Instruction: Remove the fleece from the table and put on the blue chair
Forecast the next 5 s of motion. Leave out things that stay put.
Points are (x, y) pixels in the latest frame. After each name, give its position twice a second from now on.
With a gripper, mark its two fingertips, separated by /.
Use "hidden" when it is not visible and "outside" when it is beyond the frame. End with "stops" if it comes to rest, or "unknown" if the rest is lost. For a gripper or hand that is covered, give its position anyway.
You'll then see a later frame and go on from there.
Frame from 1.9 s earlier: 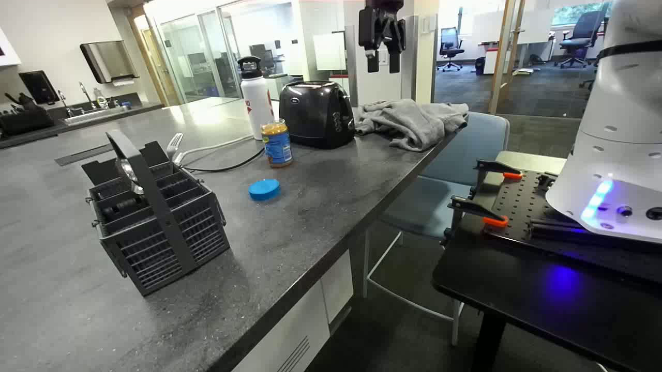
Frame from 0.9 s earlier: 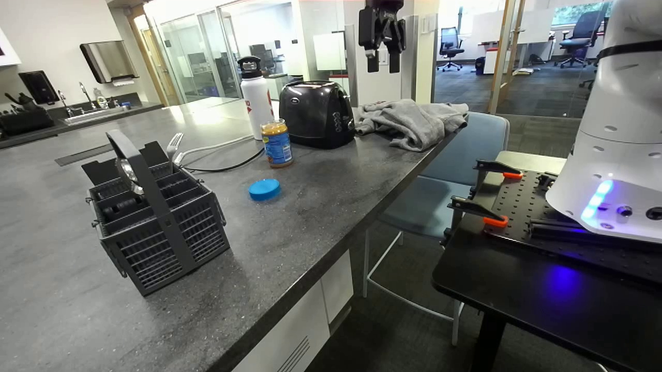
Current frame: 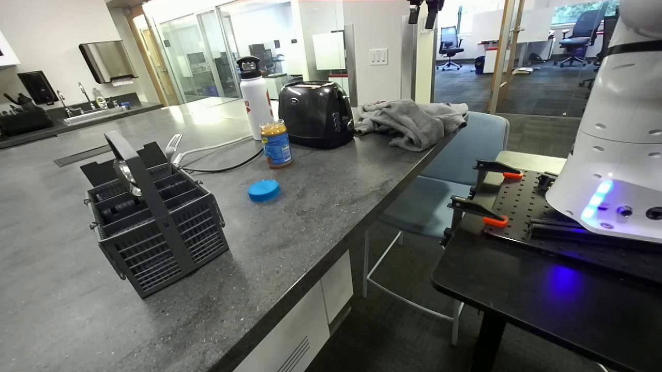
gripper: (427, 29)/(413, 24) (433, 31)/(420, 28) (445, 28)/(429, 25) (456, 43)/(444, 35) (454, 53)/(443, 44) (450, 57)/(440, 49) (442, 71)/(433, 64) (433, 83)/(424, 77) (430, 89)/(420, 84) (424, 99)/(415, 97) (420, 107)/(411, 104)

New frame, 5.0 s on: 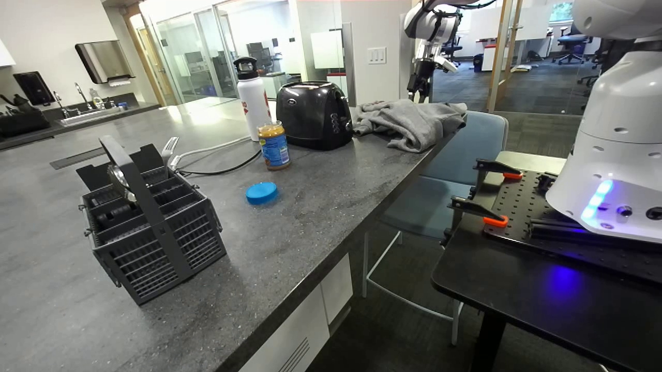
grey fleece: (412, 122) (412, 122) (414, 117) (417, 113) (428, 99) (438, 86) (450, 72) (461, 68) (461, 75) (461, 90) (455, 120)
gripper: (420, 107)/(411, 104) (414, 112)/(409, 111) (413, 108)/(413, 108) (424, 87)/(423, 87) (439, 55)/(439, 55) (450, 25)/(449, 25) outside outside outside (468, 23)/(467, 23) (465, 44)/(459, 45)

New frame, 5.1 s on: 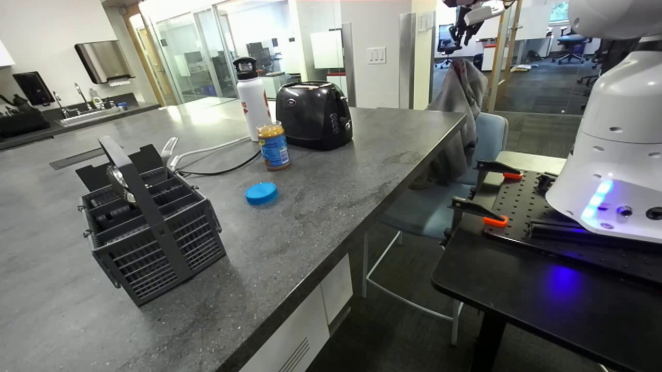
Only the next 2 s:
grey fleece: (454, 124) (449, 142) stops
gripper: (465, 45)/(458, 47) (462, 48)/(446, 54) (457, 57)/(443, 63) (466, 49)/(455, 55) (462, 51)/(452, 57)

